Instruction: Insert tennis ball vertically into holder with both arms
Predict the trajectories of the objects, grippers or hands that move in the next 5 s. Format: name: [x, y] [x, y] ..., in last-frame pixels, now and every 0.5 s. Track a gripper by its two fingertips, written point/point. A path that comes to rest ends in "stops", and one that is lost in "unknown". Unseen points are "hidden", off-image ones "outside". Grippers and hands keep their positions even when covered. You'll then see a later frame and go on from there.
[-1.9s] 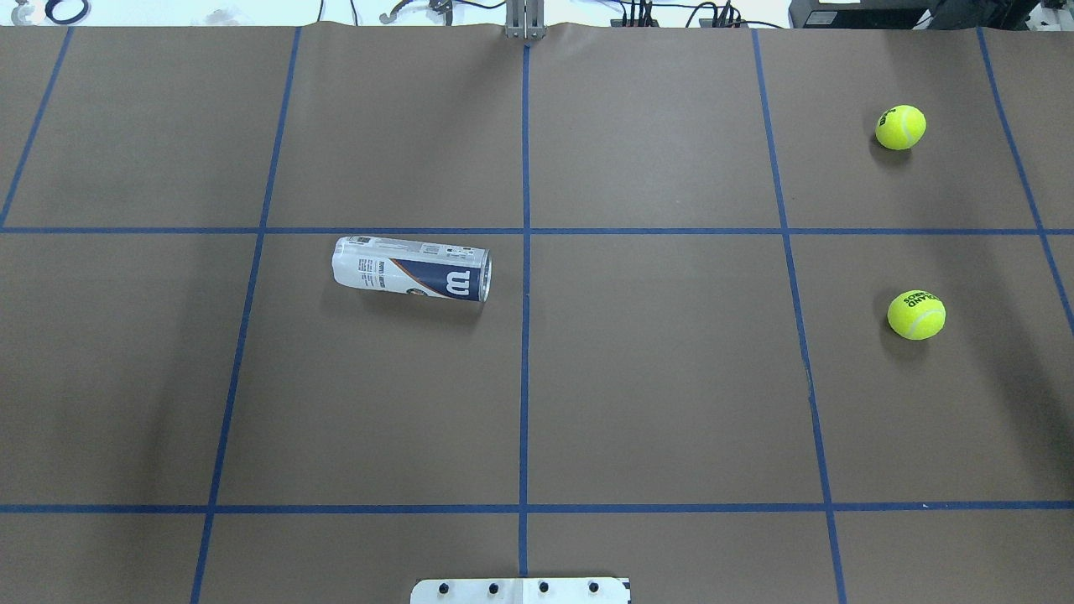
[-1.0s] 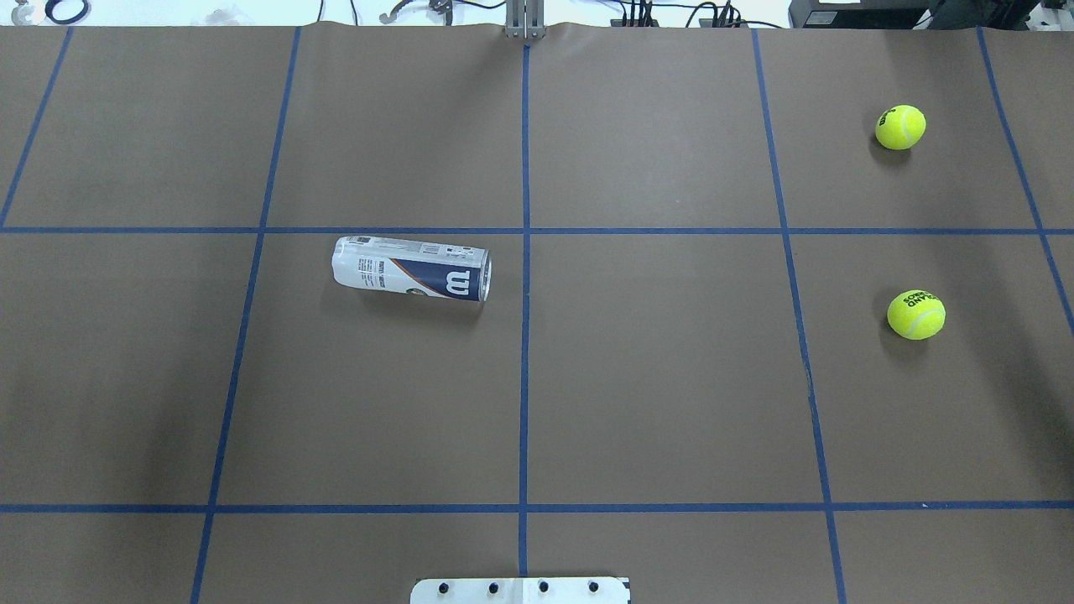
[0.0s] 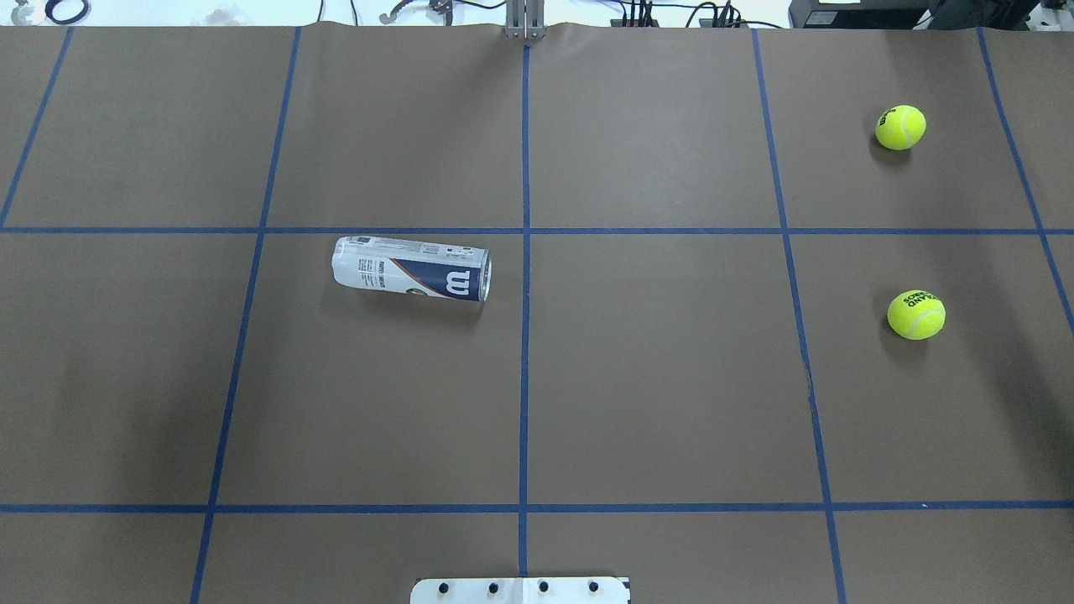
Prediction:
robot's left gripper: outside outside outside [22, 138]/[53, 161] [221, 154]/[245, 183] [385, 185]/[407, 233] [441, 190]/[448, 252] [463, 211]/[458, 274] [477, 235]/[467, 297] [481, 250]/[470, 310] [481, 251]/[471, 310]

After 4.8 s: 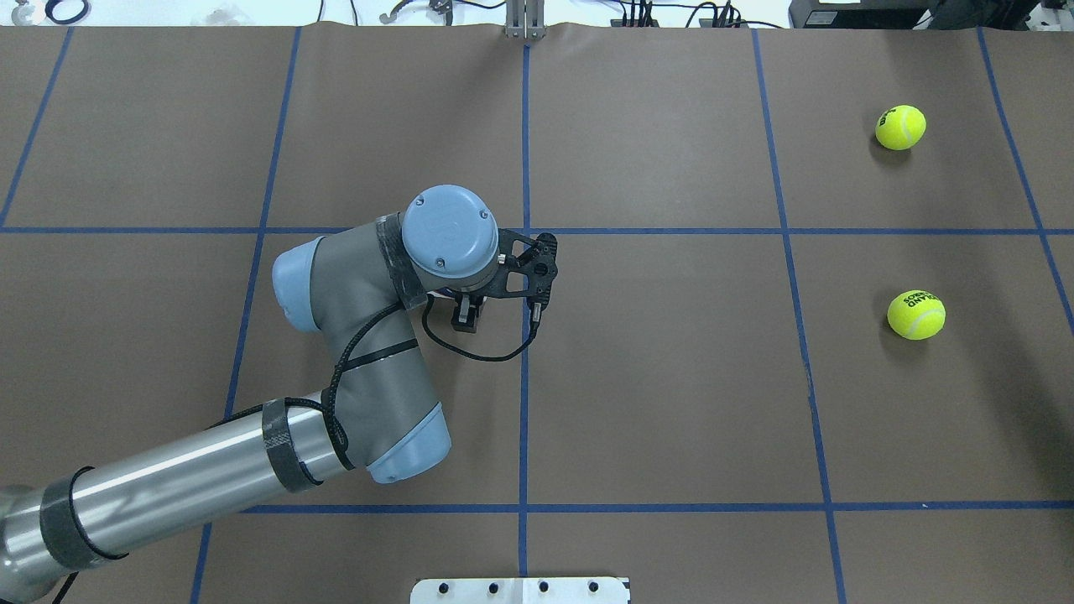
robot's left gripper: [480, 251]/[470, 311] [482, 250]/[472, 308] [486, 246]/[477, 304] [486, 247]/[478, 301] [508, 234]/[504, 283] [560, 173]/[574, 227] [572, 136]/[605, 187] [554, 134]/[589, 183] stops
robot's right gripper: outside outside outside outside outside outside [1040, 209]/outside [943, 254]/[1006, 243] [915, 307]/[976, 290] [902, 315]/[961, 298] [886, 316]/[942, 298]

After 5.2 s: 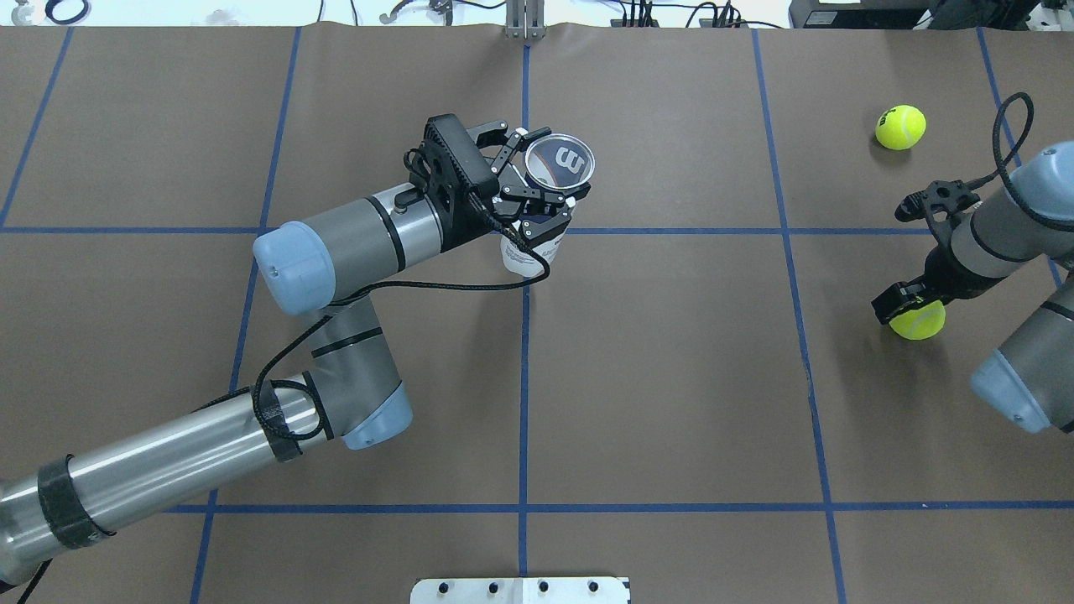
white and blue tennis ball can: [547, 205] [544, 205] [543, 207] [540, 210] [549, 234] [546, 247] [534, 250] stops
yellow tennis ball: [916, 314] [913, 315] [892, 307] [830, 255] [768, 207] [731, 179] [713, 167] [704, 160] [678, 161] [633, 167] [590, 178]
robot's left gripper: [549, 139]/[583, 187] [546, 140]/[580, 188] [544, 142]/[578, 190] [536, 153]/[572, 199] [540, 174]/[578, 219] [537, 192]/[576, 235] [518, 195]/[556, 238] [515, 197]/[555, 242] stops
robot's right gripper: [881, 317]/[936, 299] [886, 320]/[926, 307] [859, 307]/[899, 296] [783, 238]/[826, 235] [728, 191]/[776, 195] [692, 168]/[743, 177] [681, 159]/[732, 169] [670, 149]/[721, 160] [665, 148]/[717, 159] [618, 151]/[672, 164] [546, 162]/[601, 176]

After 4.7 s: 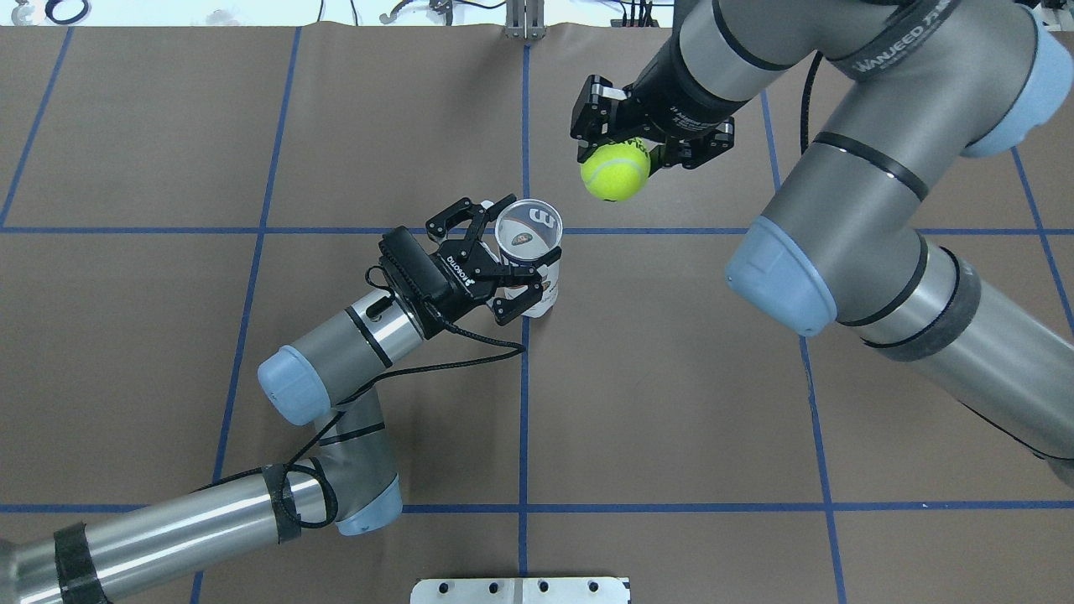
yellow tennis ball: [616, 169] [573, 184] [547, 196] [534, 205] [530, 212] [529, 217] [529, 223] stops
robot's right gripper: [584, 156]/[639, 170] [533, 169]/[589, 183] [518, 185]/[573, 197] [506, 199]/[561, 209] [494, 195]/[549, 205] [495, 197]/[550, 207] [486, 192]/[562, 209] [486, 191]/[562, 208] [489, 190]/[565, 207] [528, 176]/[603, 194] [615, 150]/[687, 163]

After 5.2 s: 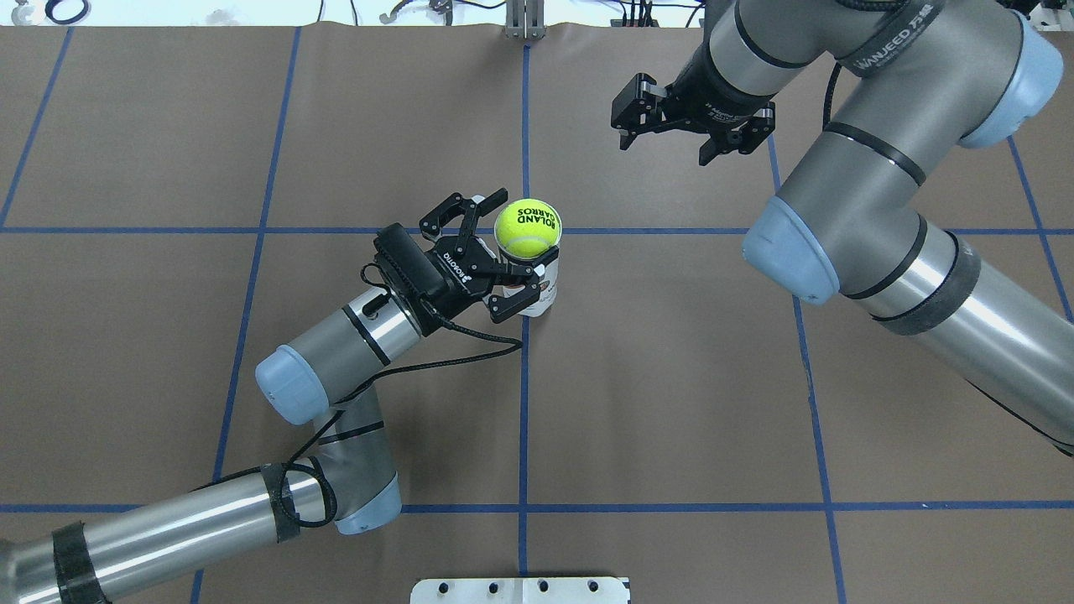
robot's left gripper: [508, 196]/[554, 248] [506, 199]/[553, 251] [506, 200]/[553, 252] [500, 192]/[548, 244] [482, 195]/[531, 247] stops
robot's right gripper: [625, 145]/[697, 159] [628, 143]/[700, 157] [639, 142]/[711, 156] [648, 142]/[719, 156] [648, 142]/[719, 156] [645, 142]/[716, 156] [704, 112]/[774, 124] [813, 73]/[879, 77] [874, 93]/[934, 89] [880, 116]/[937, 108] [871, 133]/[927, 121]

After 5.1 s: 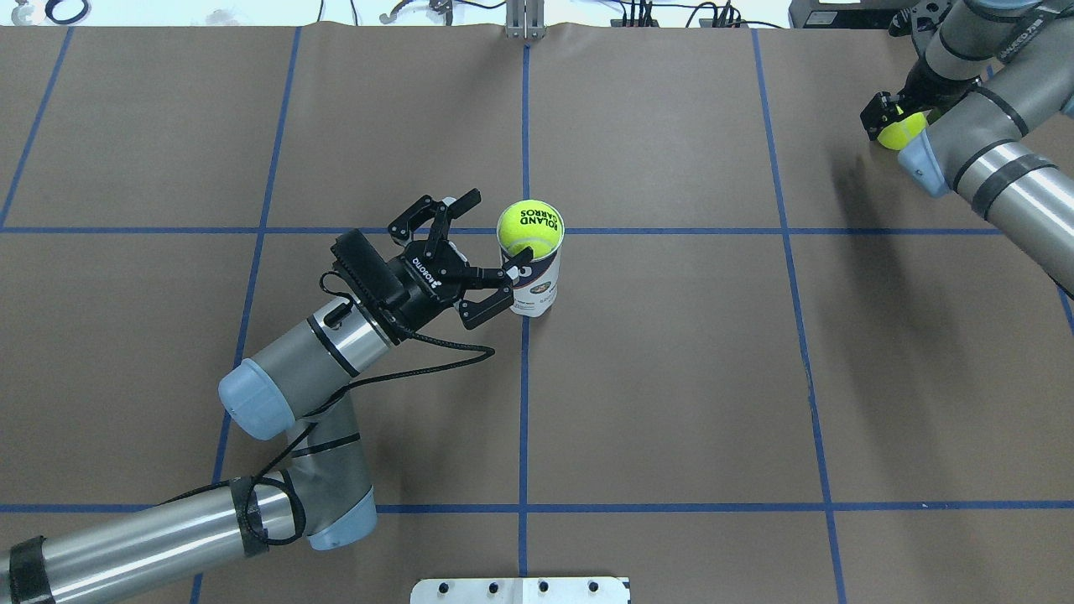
yellow tennis ball: [899, 128] [901, 128] [890, 107] [860, 97] [824, 90] [777, 96] [725, 124] [670, 150] [607, 182] [577, 196] [554, 191]
robot's left gripper: [480, 196]/[529, 249] [473, 199]/[521, 251] [471, 201]/[519, 253] [481, 211]/[528, 264] [492, 221]/[539, 274] [491, 219]/[539, 272] [492, 221]/[539, 273] [504, 218]/[551, 271] [501, 211]/[549, 263] stops
robot's right gripper: [872, 135]/[927, 123] [877, 134]/[927, 122] [871, 116]/[911, 106] [850, 86]/[895, 77] [816, 76]/[865, 74] [748, 97]/[801, 104] [698, 123]/[753, 136] [638, 145]/[694, 163] [575, 180]/[632, 198] [548, 192]/[606, 209] [519, 183]/[576, 202]

